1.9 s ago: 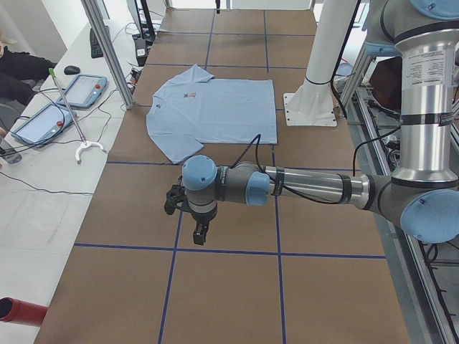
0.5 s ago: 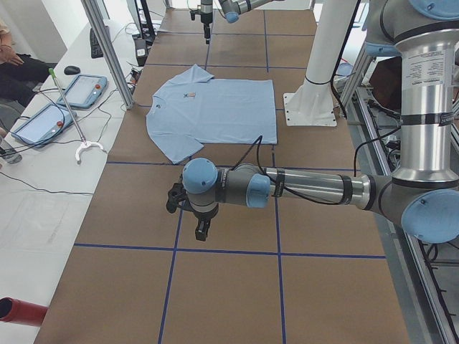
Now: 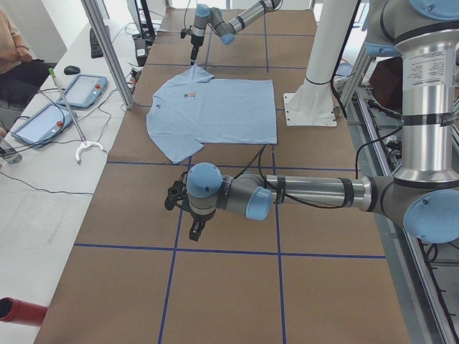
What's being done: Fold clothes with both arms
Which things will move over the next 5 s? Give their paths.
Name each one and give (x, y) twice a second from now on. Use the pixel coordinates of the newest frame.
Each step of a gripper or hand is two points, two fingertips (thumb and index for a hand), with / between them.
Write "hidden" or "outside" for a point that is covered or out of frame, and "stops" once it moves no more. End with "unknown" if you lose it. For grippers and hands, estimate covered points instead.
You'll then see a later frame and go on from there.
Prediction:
hand on the left: (28, 55)/(32, 59) (29, 58)/(33, 62) (30, 60)/(34, 65) (29, 61)/(33, 66) (27, 62)/(31, 66) stops
hand on the right: (24, 49)/(28, 54) (19, 37)/(22, 36) (14, 24)/(16, 17) (10, 18)/(10, 9) (7, 17)/(5, 10) (5, 17)/(2, 11) stops
robot's left gripper: (197, 234)/(207, 210) (196, 234)/(206, 211) (196, 234)/(206, 210) (197, 232)/(207, 208) (197, 230)/(207, 207) (192, 216)/(201, 193) (184, 176)/(188, 156) (175, 167)/(176, 151) (173, 167)/(173, 155) (178, 166)/(179, 157) (177, 157)/(177, 157)
robot's right gripper: (194, 65)/(196, 60) (194, 68)/(195, 64) (196, 67)/(196, 67) (196, 74)/(196, 74) (187, 85)/(187, 85) (185, 92)/(187, 90) (195, 83)/(199, 80) (207, 72)/(211, 70) stops

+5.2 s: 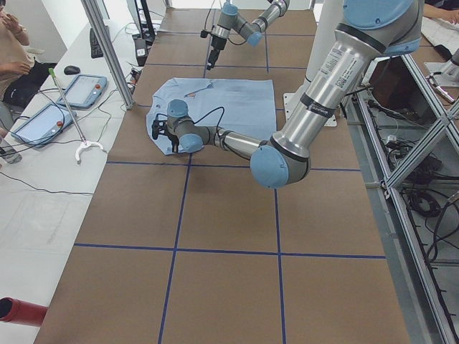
hand on the right: (5, 20)/(2, 14) (4, 20)/(2, 15) (4, 21)/(1, 15) (4, 21)/(1, 15) (4, 20)/(1, 15) (5, 20)/(2, 14) (11, 23)/(11, 20) (19, 27)/(22, 27) (26, 30)/(32, 33) (18, 25)/(20, 24) (9, 19)/(7, 15)
robot's left gripper: (175, 149)/(175, 148) (181, 124)/(181, 124) (181, 120)/(181, 119) (187, 116)/(186, 109) (200, 114)/(198, 98) (210, 116)/(208, 99) stops
robot's right gripper: (209, 71)/(212, 69) (209, 71)/(212, 69) (209, 71)/(212, 69) (208, 71)/(212, 69) (219, 79)/(223, 74) (252, 86)/(258, 79) (264, 86)/(271, 79) (270, 85)/(276, 79) stops

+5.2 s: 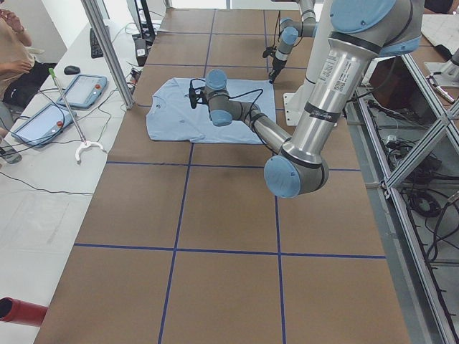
light blue t-shirt: (212, 111) (212, 111) (212, 111) (212, 111) (212, 111) (212, 111) (214, 110) (216, 108) (210, 108) (203, 109) (197, 110)
hand on the left: (27, 63)/(31, 68) (27, 63)/(31, 68) (27, 63)/(32, 68) (27, 63)/(32, 68) (28, 64)/(32, 69) (30, 66)/(34, 71) (32, 74)/(37, 79) (35, 83)/(40, 88) stops
hand on the right: (6, 17)/(1, 11) (6, 17)/(2, 11) (10, 19)/(8, 15) (20, 25)/(23, 25) (32, 32)/(37, 36) (45, 42)/(49, 48) (53, 48)/(57, 51) (59, 52)/(65, 52) (43, 40)/(46, 38) (24, 27)/(24, 21) (7, 15)/(4, 7)
robot's left gripper: (211, 117)/(209, 100) (216, 116)/(213, 99) (248, 120)/(243, 105) (272, 134)/(265, 122) (276, 145)/(270, 136) (276, 144)/(272, 138) (276, 138)/(276, 138) (283, 123)/(283, 123) (276, 114)/(276, 113) (235, 114)/(235, 114) (202, 122)/(202, 122)
robot's right gripper: (271, 83)/(273, 82) (271, 82)/(272, 82) (271, 82)/(271, 82) (272, 82)/(272, 82) (271, 82)/(271, 82) (271, 82)/(271, 82) (270, 81)/(271, 81) (273, 72)/(273, 72) (265, 67)/(265, 67) (230, 67)/(231, 67) (200, 71)/(200, 71)

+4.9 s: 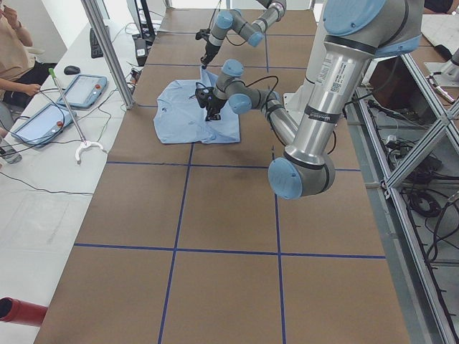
light blue t-shirt: (197, 110) (194, 111) (191, 111) stops
hand on the right: (7, 15)/(4, 7) (8, 16)/(5, 8) (8, 16)/(5, 9) (8, 18)/(5, 11) (7, 21)/(4, 15) (6, 24)/(2, 18) (6, 23)/(2, 17) (6, 21)/(3, 16) (6, 21)/(3, 16) (6, 23)/(2, 17) (5, 24)/(2, 19)
robot's left gripper: (206, 121)/(206, 121) (182, 134)/(182, 134) (174, 139)/(174, 139) (172, 138)/(172, 137) (171, 137)/(171, 137) (172, 140)/(171, 135) stops
robot's right gripper: (204, 69)/(204, 69) (185, 75)/(185, 75) (180, 77)/(180, 77) (179, 77)/(179, 77) (177, 75)/(177, 75) (176, 76)/(178, 75) (177, 76)/(181, 73) (204, 76)/(208, 73) (213, 79)/(218, 76) (216, 81)/(220, 78) (220, 78)/(220, 78)

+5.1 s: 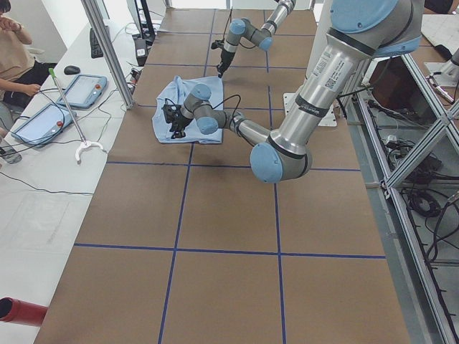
light blue t-shirt: (189, 111) (215, 102) (239, 94) (247, 93) (249, 93) (249, 93) (249, 94) (249, 94) (244, 98) (234, 104) (220, 109)
hand on the left: (36, 85)/(40, 90) (36, 85)/(40, 90) (36, 85)/(40, 90) (36, 85)/(40, 90) (36, 85)/(40, 90) (37, 83)/(41, 88) (38, 80)/(42, 85) (17, 34)/(16, 34) (6, 10)/(2, 6) stops
hand on the right: (5, 24)/(1, 19) (15, 28)/(16, 27) (24, 32)/(30, 34) (29, 33)/(35, 36) (30, 32)/(36, 35) (39, 38)/(45, 42) (50, 45)/(55, 50) (57, 50)/(62, 52) stops
robot's left gripper: (173, 138)/(171, 131) (186, 125)/(184, 117) (201, 116)/(199, 105) (210, 119)/(208, 108) (235, 125)/(231, 116) (244, 126)/(241, 119) (246, 129)/(243, 123) (246, 128)/(245, 126) (235, 127)/(235, 127) (199, 127)/(199, 127) (166, 129)/(166, 129)
robot's right gripper: (222, 77)/(222, 77) (252, 70)/(252, 70) (285, 69)/(285, 69) (295, 72)/(296, 69) (266, 67)/(271, 62) (254, 70)/(259, 66) (253, 71)/(258, 67) (253, 71)/(258, 67) (252, 70)/(258, 66) (249, 70)/(255, 67) (248, 69)/(253, 67)

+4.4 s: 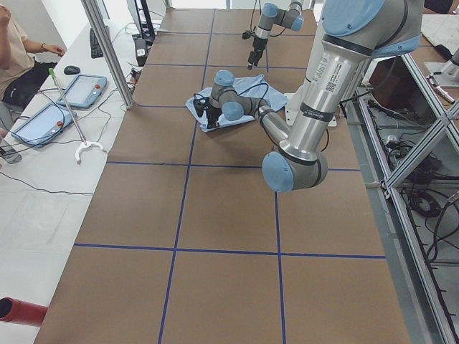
light blue t-shirt: (237, 102) (223, 108) (210, 113) stops
hand on the left: (7, 11)/(3, 7) (7, 12)/(3, 8) (7, 13)/(2, 9) (8, 14)/(3, 9) (8, 14)/(3, 9) (11, 22)/(11, 14) (14, 30)/(19, 20) (20, 34)/(29, 22) (28, 38)/(37, 27) (33, 55)/(40, 50) (37, 72)/(43, 73)
robot's left gripper: (208, 128)/(208, 128) (171, 128)/(171, 128) (162, 128)/(162, 125) (173, 129)/(172, 123) (177, 129)/(176, 122) (179, 129)/(178, 123) (182, 131)/(180, 124) stops
robot's right gripper: (250, 70)/(256, 67) (248, 69)/(253, 67) (244, 75)/(249, 73) (240, 93)/(242, 88) (241, 101)/(239, 96) (242, 101)/(239, 97) (245, 103)/(242, 99) (246, 101)/(244, 98) (247, 98)/(247, 98) (246, 96)/(246, 96) (245, 92)/(245, 92)

